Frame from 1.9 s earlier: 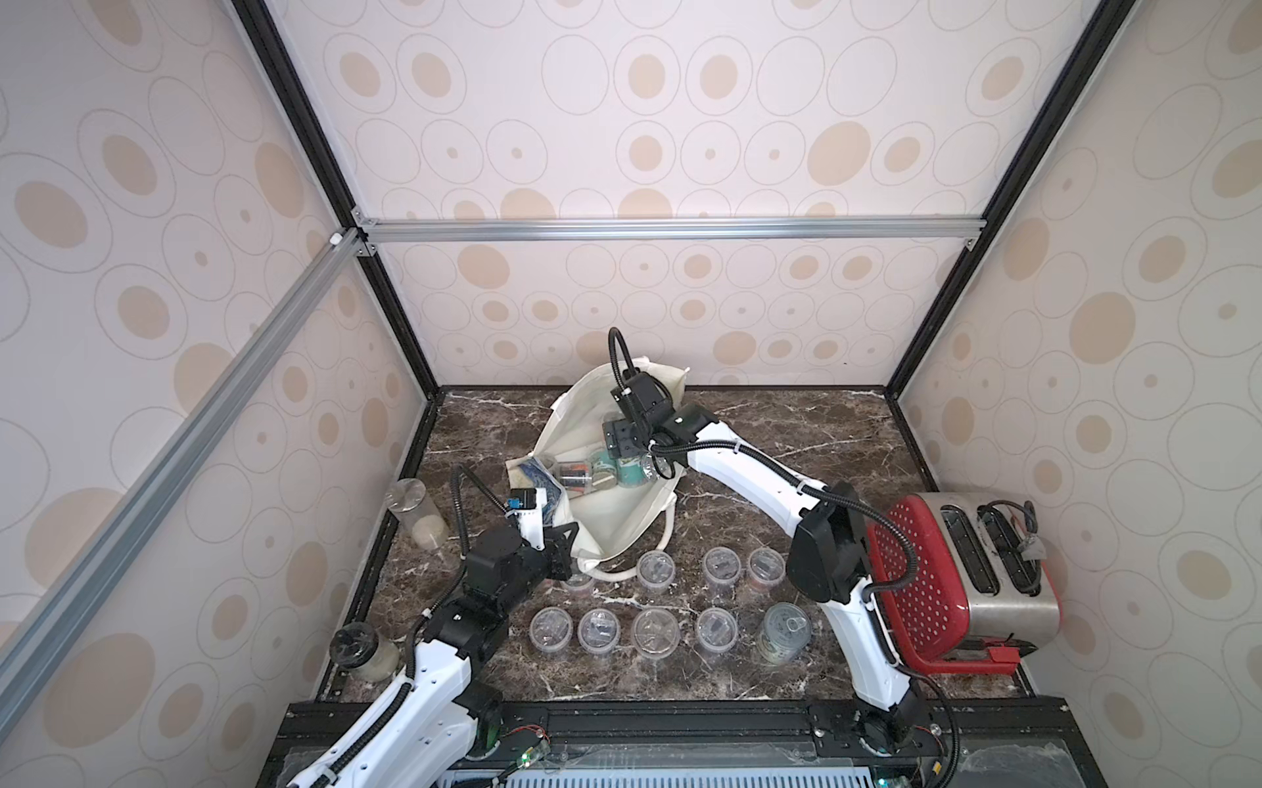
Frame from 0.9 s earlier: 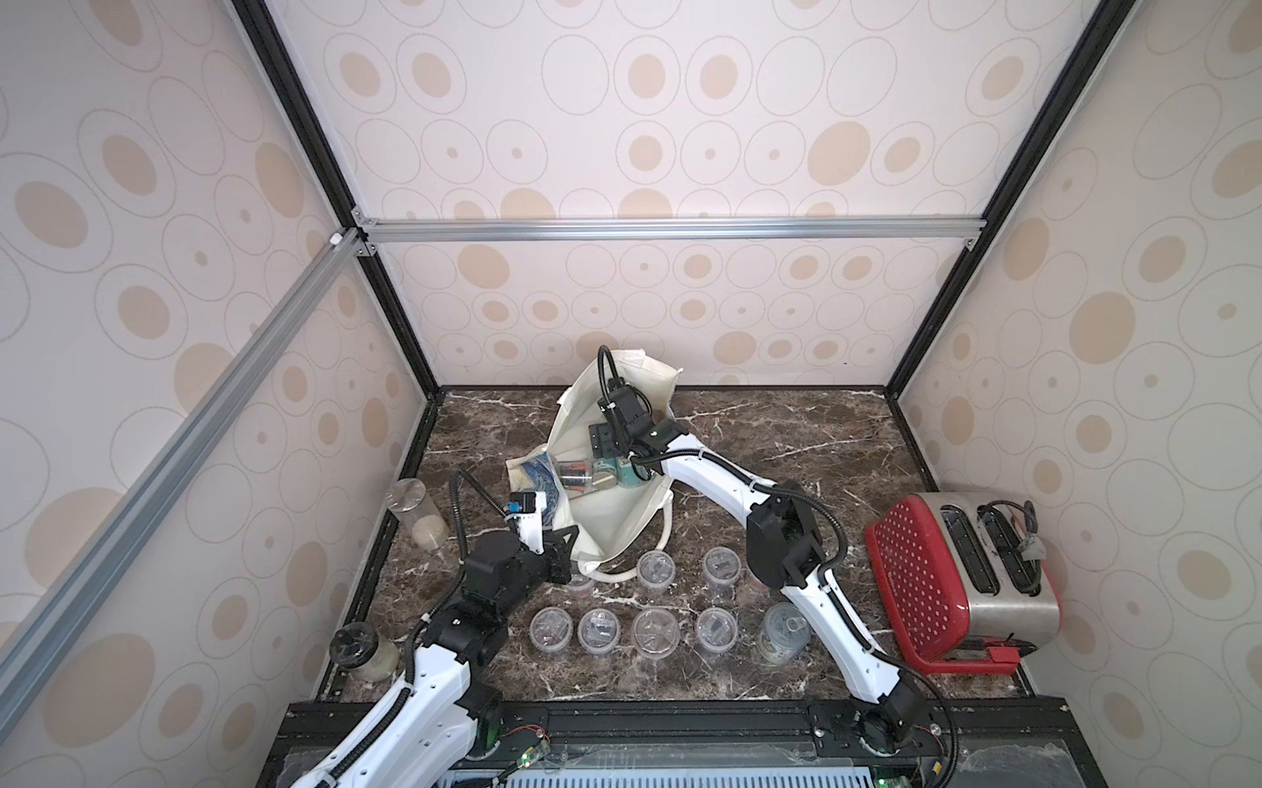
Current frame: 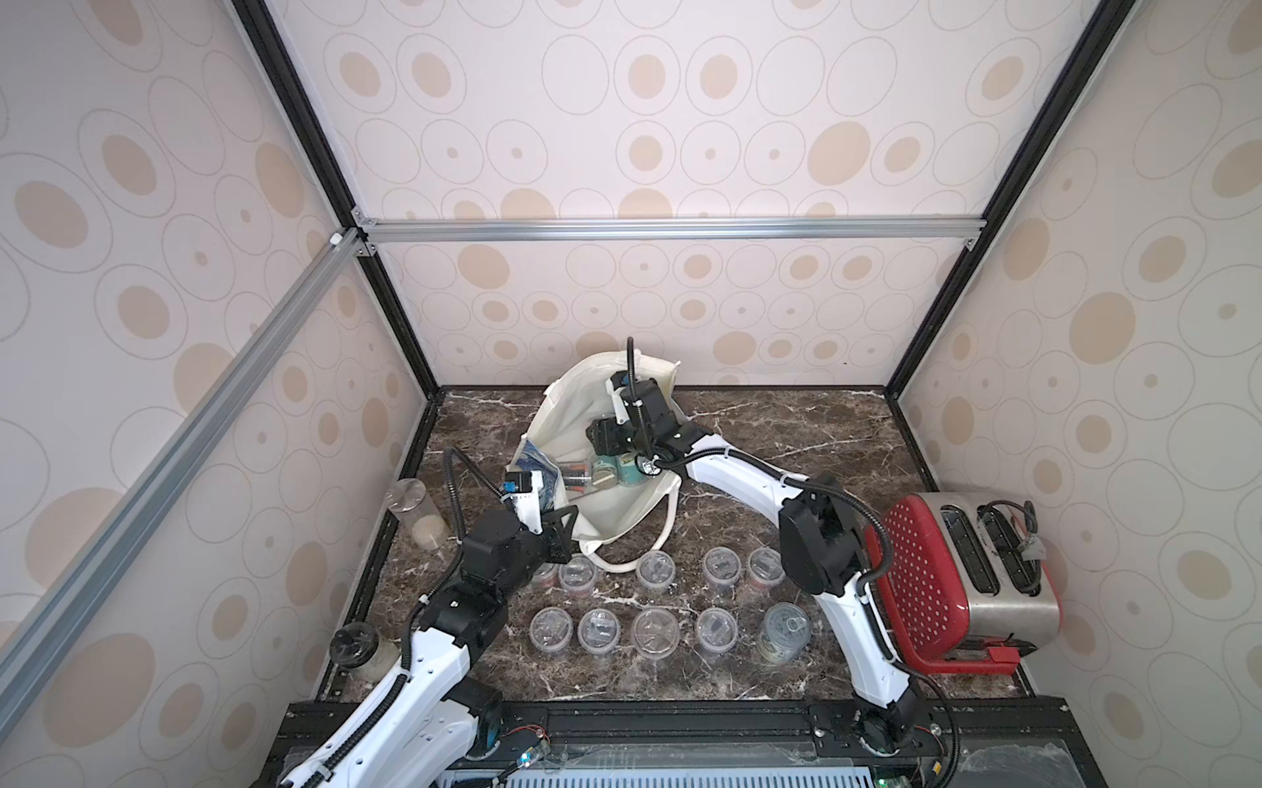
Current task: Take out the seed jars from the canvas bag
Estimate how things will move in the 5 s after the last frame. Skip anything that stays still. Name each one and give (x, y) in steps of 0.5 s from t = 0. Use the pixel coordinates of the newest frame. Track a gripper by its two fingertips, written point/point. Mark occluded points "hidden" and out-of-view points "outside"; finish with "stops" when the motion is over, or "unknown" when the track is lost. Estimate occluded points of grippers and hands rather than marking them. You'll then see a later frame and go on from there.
cream canvas bag: (601, 455) (601, 455) (603, 459) (601, 459) (599, 459) (601, 459) (603, 459) (606, 452) (603, 425) (613, 402) (615, 398)
seed jar with red label: (574, 471) (574, 473) (574, 473) (572, 473) (570, 471) (571, 471) (573, 472) (582, 464) (620, 428) (713, 470) (728, 487)
seed jar with teal label: (629, 467) (631, 467) (631, 469) (629, 469) (627, 469) (627, 469) (629, 469) (635, 469) (636, 459) (640, 438) hidden
left gripper: (568, 506)/(576, 510) (566, 512)/(574, 516) (570, 516)/(578, 520) (570, 518)/(578, 522) (574, 522)/(582, 526) (572, 523)/(580, 527) (572, 521)/(580, 525) (571, 505)/(579, 509) (571, 476)/(579, 482) (575, 444)/(583, 451) (613, 445)/(616, 460)
right gripper: (588, 429)/(597, 453) (590, 420)/(596, 447) (594, 427)/(596, 453) (590, 427)/(592, 453) (586, 427)/(586, 451) (577, 430)/(583, 455) (571, 431)/(582, 457) (577, 429)/(593, 457) (603, 431)/(627, 456) (697, 476)/(724, 490) (712, 494)/(740, 504)

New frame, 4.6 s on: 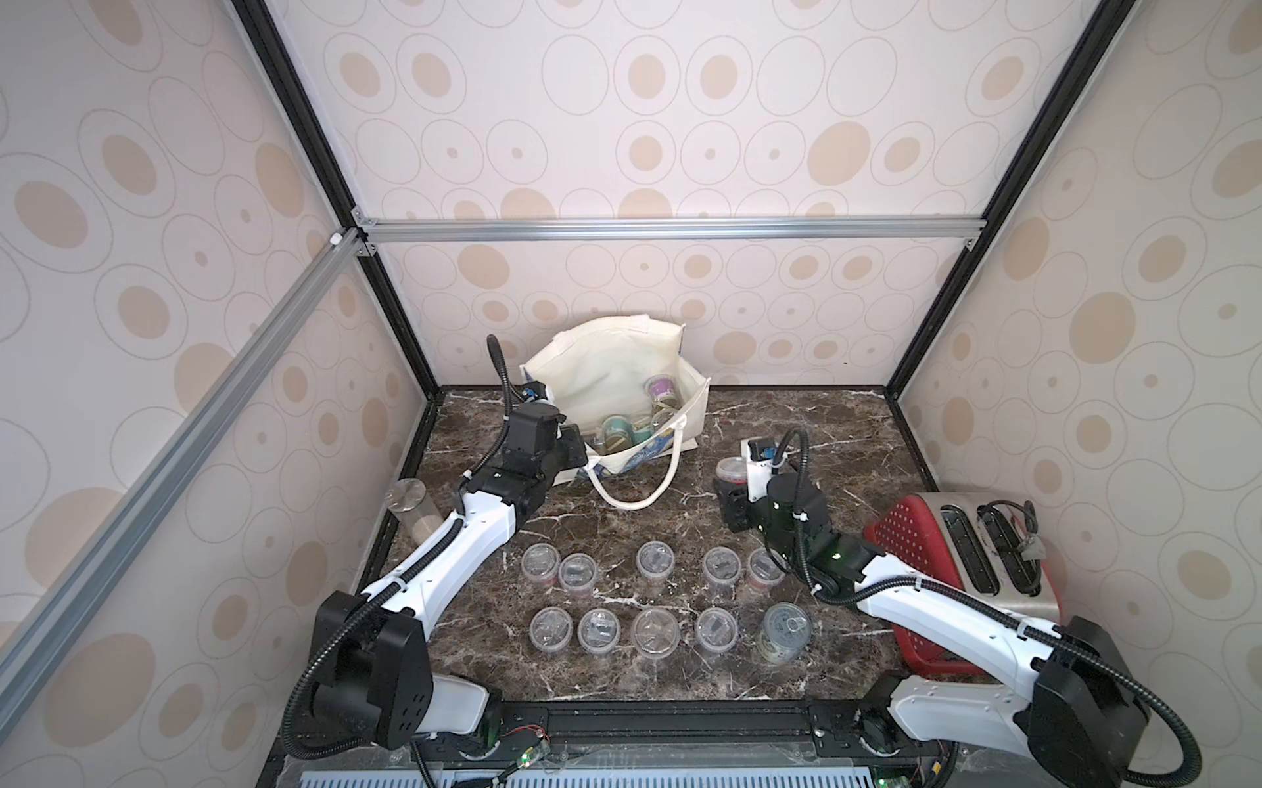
seed jar with red label: (732, 479) (727, 489) (722, 498) (719, 506) (717, 509) (714, 511) (708, 513) stops
left gripper: (576, 437)/(584, 445) (623, 446)/(625, 463) (670, 456)/(666, 482) (705, 471)/(695, 502) (720, 492)/(705, 521) (722, 500)/(706, 527) (718, 505)/(702, 531) (715, 509)/(697, 535) (717, 492)/(698, 522) (716, 438)/(700, 473) (652, 428)/(643, 459)
right gripper: (716, 485)/(743, 496) (711, 496)/(740, 506) (707, 507)/(736, 515) (704, 516)/(734, 521) (704, 521)/(732, 521) (709, 522)/(733, 524) (726, 522)/(743, 543) (742, 522)/(753, 562) (742, 507)/(750, 549) (722, 464)/(733, 500) (674, 431)/(685, 466)

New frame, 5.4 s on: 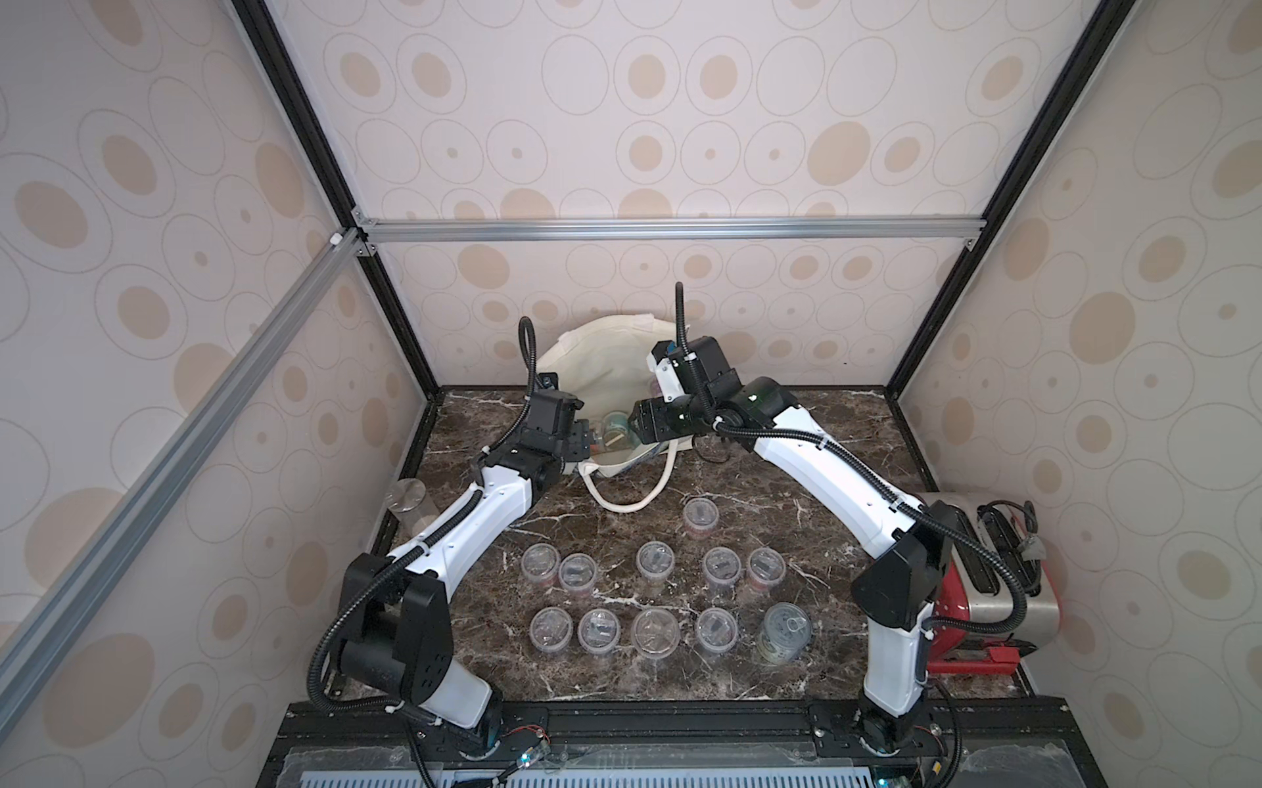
cream canvas bag: (615, 398) (624, 418) (633, 445) (633, 445) (633, 442) stops
seed jar with purple label: hidden hidden (676, 404) hidden hidden hidden (635, 404) (647, 431) (658, 468) (636, 470) (591, 456)
seed jar with teal label: (639, 427) (641, 431) hidden (650, 448) stops
left gripper: (588, 429)/(586, 455) (587, 475)/(589, 488) (596, 510)/(598, 522) (599, 511)/(601, 523) (601, 510)/(602, 523) (607, 502)/(603, 520) (622, 475)/(608, 507) (640, 457)/(623, 491) (657, 454)/(642, 487) (650, 465)/(642, 493) (604, 449)/(603, 481)
right gripper: (631, 408)/(641, 441) (628, 426)/(637, 457) (616, 449)/(626, 478) (630, 425)/(641, 452) (638, 419)/(649, 444) (647, 416)/(655, 441) (638, 413)/(648, 438) (642, 444)/(659, 457) (653, 491)/(676, 491) (644, 506)/(665, 523) (641, 503)/(661, 531)

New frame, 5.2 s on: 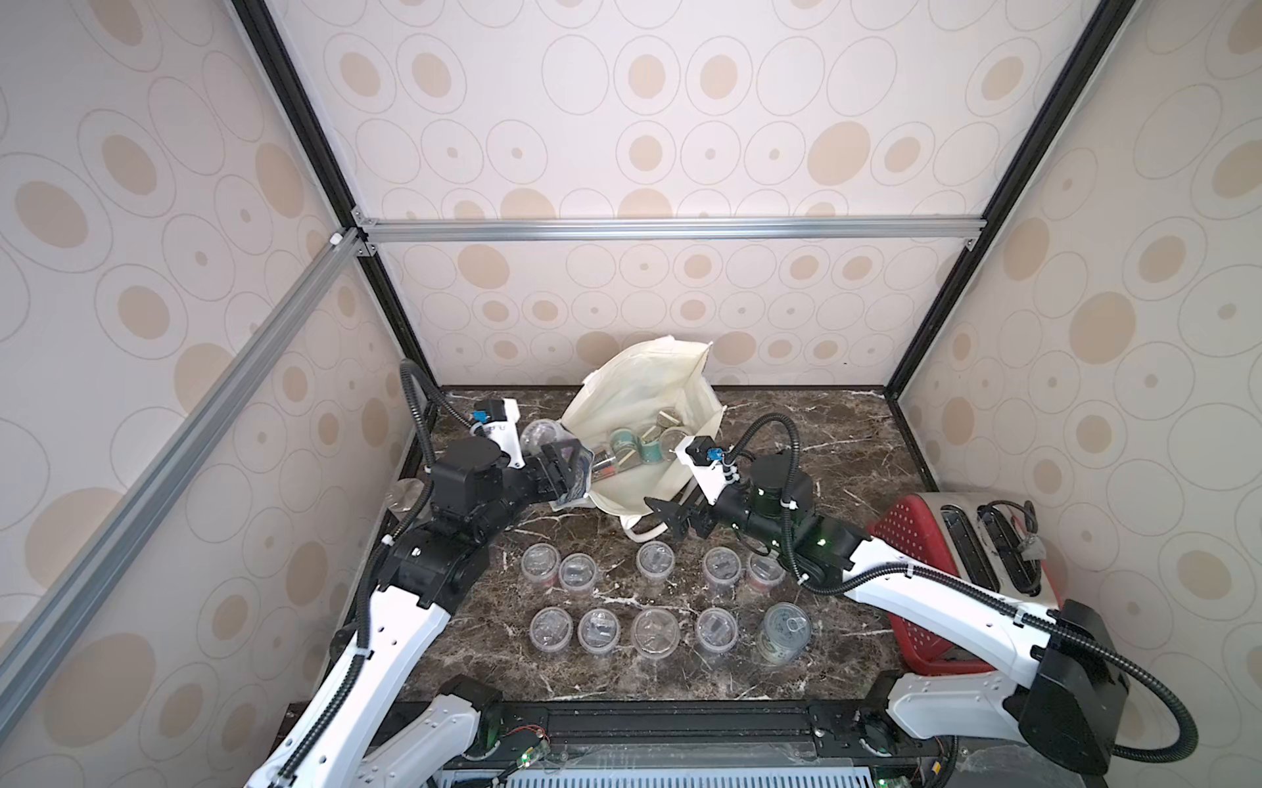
seed jar with purple label: (550, 447) (516, 518) (502, 550) (501, 554) hidden hidden (495, 550) stops
wide clear seed jar: (672, 441) (672, 441) (672, 441) hidden hidden hidden hidden (657, 455) stops
left gripper: (568, 439)/(572, 473) (527, 505)/(534, 530) (517, 533)/(519, 559) (529, 498)/(527, 529) (586, 464)/(584, 497) (624, 483)/(622, 513) (631, 506)/(627, 529) stops
right gripper: (645, 498)/(665, 536) (660, 477)/(680, 519) (665, 466)/(685, 510) (657, 451)/(674, 487) (651, 442)/(663, 473) (646, 443)/(657, 473) (641, 443)/(653, 471) (640, 445)/(653, 471) stops

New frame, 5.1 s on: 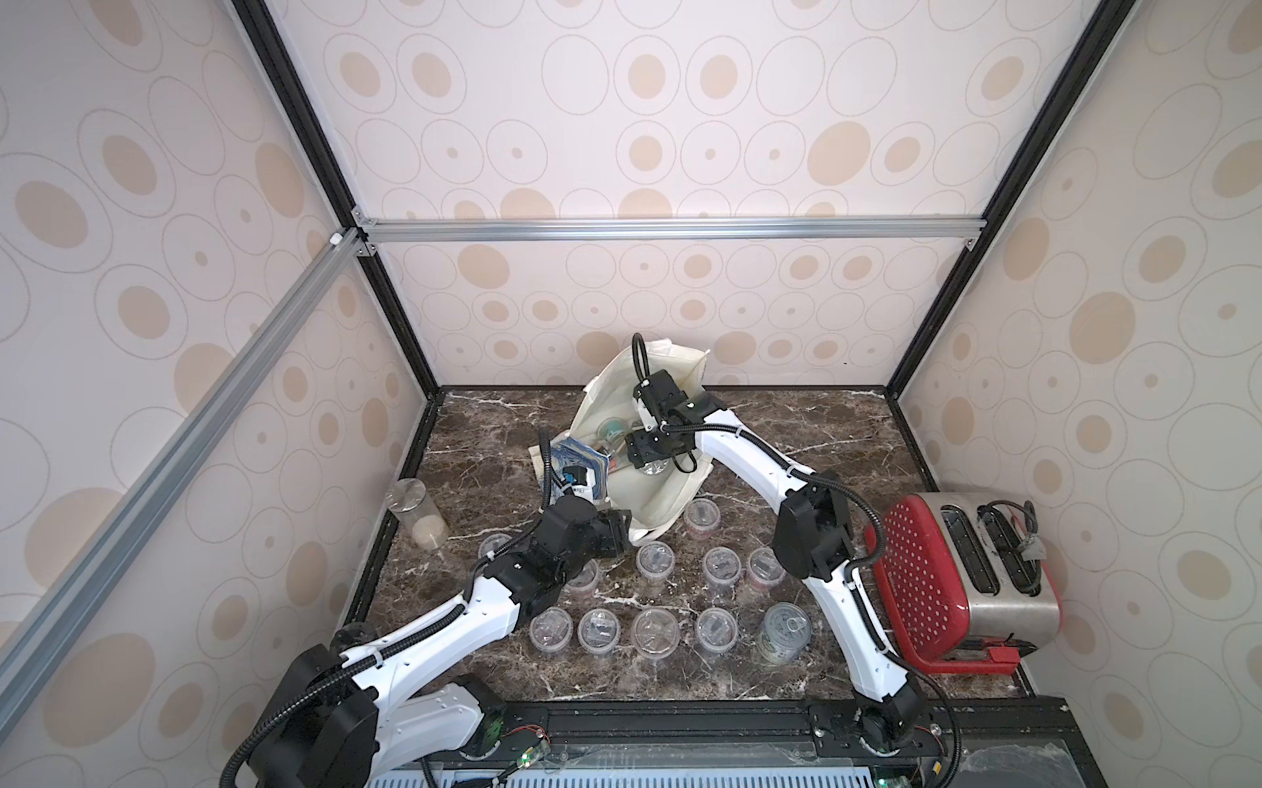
wide clear seed jar: (653, 461) (646, 464) (689, 464) (765, 480) (798, 528) (800, 538) (803, 546) hidden hidden hidden hidden
right gripper: (629, 445)/(643, 469) (624, 449)/(639, 471) (667, 448)/(689, 464) (747, 463)/(777, 472) (774, 495)/(801, 514) (753, 476)/(767, 503) (722, 459)/(726, 492) (656, 452)/(660, 483) (607, 440)/(611, 469) (620, 418)/(625, 446) (624, 419)/(632, 447)

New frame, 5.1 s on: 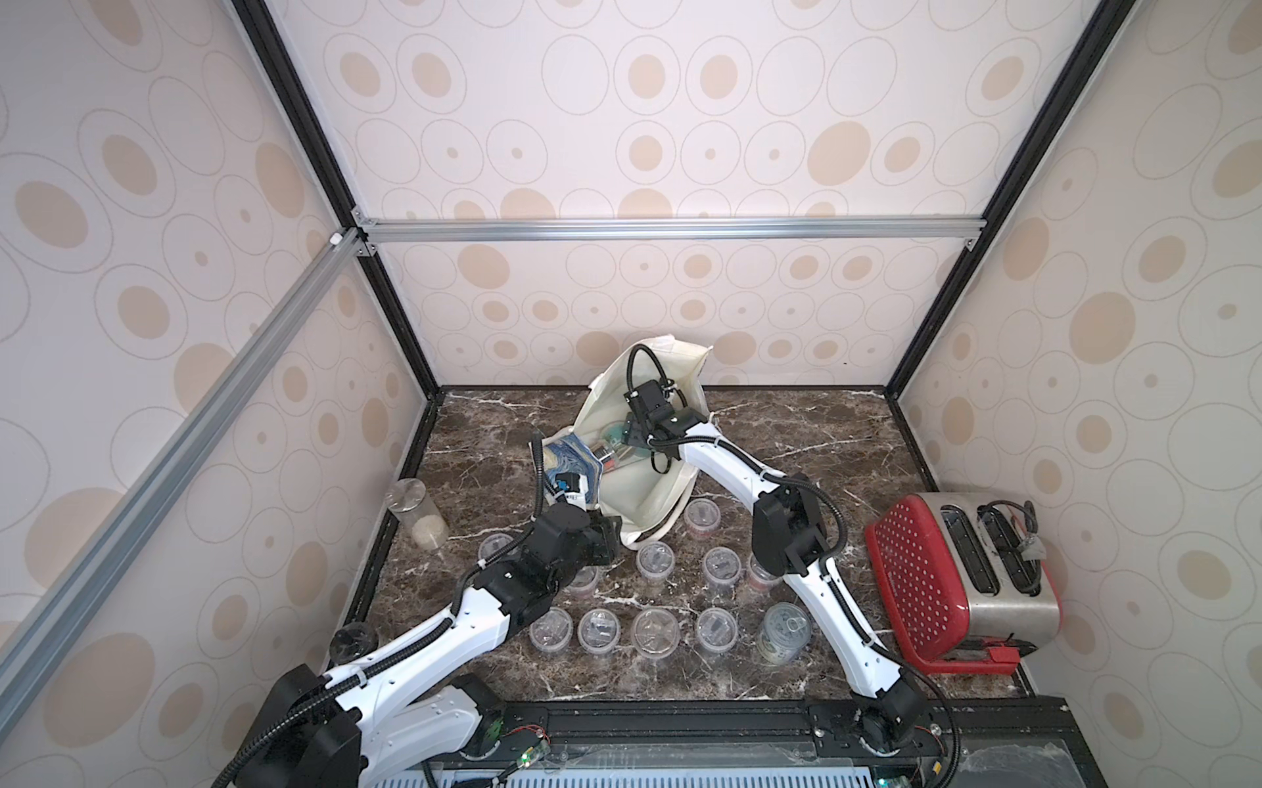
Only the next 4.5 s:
cream canvas bag: (633, 439) (633, 439) (633, 439) (637, 445) (653, 449) stops
seed jar with teal label: hidden (643, 437) (647, 433) (653, 427) (661, 412) (679, 443) (690, 492) (689, 524) (685, 545) (680, 556)
left gripper: (617, 522)/(615, 544) (617, 522)/(615, 544) (617, 520)/(615, 542) (629, 492)/(625, 528) (647, 465)/(637, 506) (644, 476)/(677, 511) (659, 470)/(686, 530) (669, 486)/(679, 556) (681, 504)/(678, 565) (682, 524)/(674, 571)
right gripper: (625, 420)/(633, 447) (630, 420)/(636, 446) (639, 410)/(639, 437) (645, 406)/(643, 435) (657, 394)/(665, 424) (677, 421)/(695, 446) (683, 469)/(711, 493) (678, 499)/(712, 521) (674, 516)/(711, 533) (670, 522)/(714, 540)

